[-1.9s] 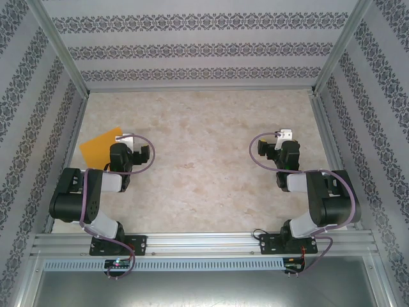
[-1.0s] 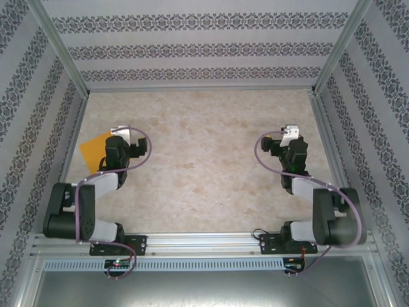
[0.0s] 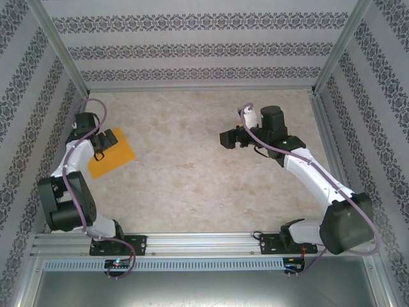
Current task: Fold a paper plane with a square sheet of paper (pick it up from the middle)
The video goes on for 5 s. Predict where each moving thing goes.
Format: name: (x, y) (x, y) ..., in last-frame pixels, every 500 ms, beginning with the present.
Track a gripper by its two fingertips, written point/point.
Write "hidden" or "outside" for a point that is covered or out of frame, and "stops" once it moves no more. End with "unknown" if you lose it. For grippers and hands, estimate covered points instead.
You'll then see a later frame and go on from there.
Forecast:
orange paper sheet: (107, 152) (107, 152) (107, 152) (109, 151) (130, 146) (162, 146) (190, 151) (203, 155) stops
robot's left gripper: (89, 152)/(110, 140) (92, 152)/(111, 141) (97, 158)/(116, 148) (103, 158)/(122, 149) (122, 152)/(142, 145) (152, 150)/(173, 148) (180, 154)/(201, 153) (192, 158)/(212, 156) (172, 151)/(194, 150) (157, 163)/(177, 161) (154, 163)/(174, 161)
robot's right gripper: (220, 135)/(237, 128) (208, 134)/(224, 127) (206, 135)/(221, 129) (206, 135)/(222, 129) (207, 134)/(224, 128) (215, 138)/(232, 134) (231, 143)/(250, 142) (237, 144)/(256, 144) (220, 147)/(241, 146) (202, 152)/(223, 152) (195, 150)/(216, 151)

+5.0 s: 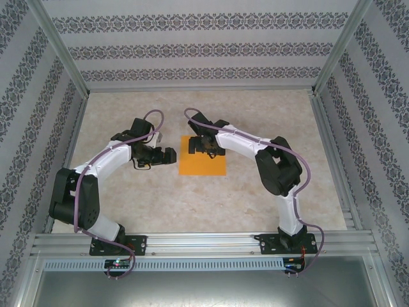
orange paper sheet: (203, 155) (203, 155) (203, 155) (202, 155) (202, 155) (203, 155) (197, 151) (191, 146) (195, 153) (199, 159) (201, 162)
robot's left gripper: (154, 163)/(174, 161) (153, 165)/(173, 163) (153, 165)/(172, 163) (153, 165)/(173, 163) (154, 166)/(173, 163) (154, 166)/(174, 163) (152, 160)/(172, 157) (160, 151)/(177, 147) (179, 158)/(193, 154) (189, 164)/(196, 162) (191, 166)/(198, 164)
robot's right gripper: (195, 150)/(216, 151) (194, 154)/(214, 155) (193, 153)/(213, 155) (193, 154)/(212, 155) (195, 153)/(211, 154) (200, 154)/(208, 154) (195, 144)/(200, 144) (192, 148)/(196, 150) (197, 158)/(202, 160) (201, 160)/(206, 163) (201, 160)/(208, 164)

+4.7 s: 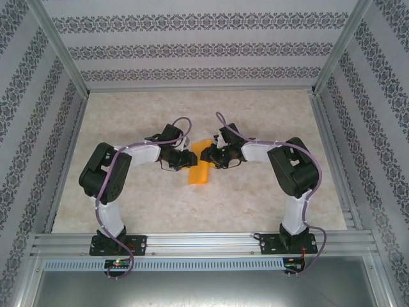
robot's left gripper: (190, 166)/(197, 165) (192, 165)/(198, 164) (192, 162)/(200, 161) (190, 160)/(199, 159) (185, 156)/(194, 156) (183, 159)/(193, 158) (183, 159)/(193, 158) (183, 160)/(194, 158) (180, 160)/(194, 158) (171, 160)/(189, 159) (164, 162)/(183, 159)
robot's right gripper: (201, 160)/(206, 163) (205, 161)/(213, 165) (209, 159)/(217, 162) (212, 161)/(220, 163) (210, 163)/(218, 164) stops

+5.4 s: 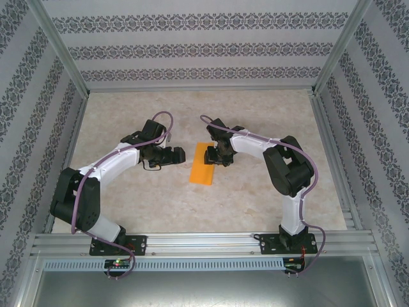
robot's left gripper: (165, 162)/(182, 160) (167, 163)/(184, 161) (168, 163)/(184, 161) (171, 163)/(186, 160) (175, 166)/(189, 163) (181, 165)/(193, 163) (192, 164)/(197, 163) (197, 162)/(200, 162) stops

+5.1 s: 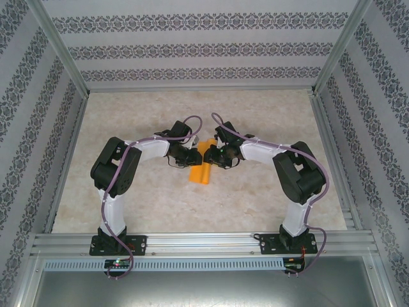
robot's right gripper: (206, 161)/(211, 163) (203, 157)/(206, 159) (207, 161)/(211, 163) (208, 163)/(211, 164) (215, 166)/(217, 167) (212, 159)/(213, 159) (216, 157)/(217, 157) (221, 152)/(221, 152) (218, 147)/(219, 147) (225, 143)/(225, 144) (215, 151)/(215, 151)

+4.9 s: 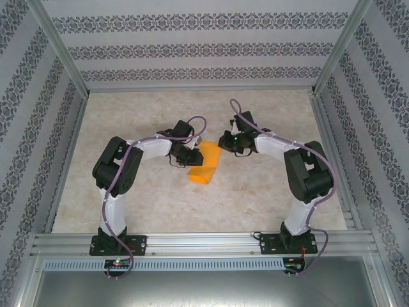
robot's right gripper: (220, 145)/(220, 146) (210, 164)/(211, 164) (213, 170)/(213, 170) (212, 168)/(212, 168) (208, 174)/(209, 175) (213, 181)/(214, 182) (202, 180)/(203, 180) (206, 186)/(207, 186) (209, 182)/(210, 183) (211, 179)/(212, 179) (214, 168)/(216, 169)

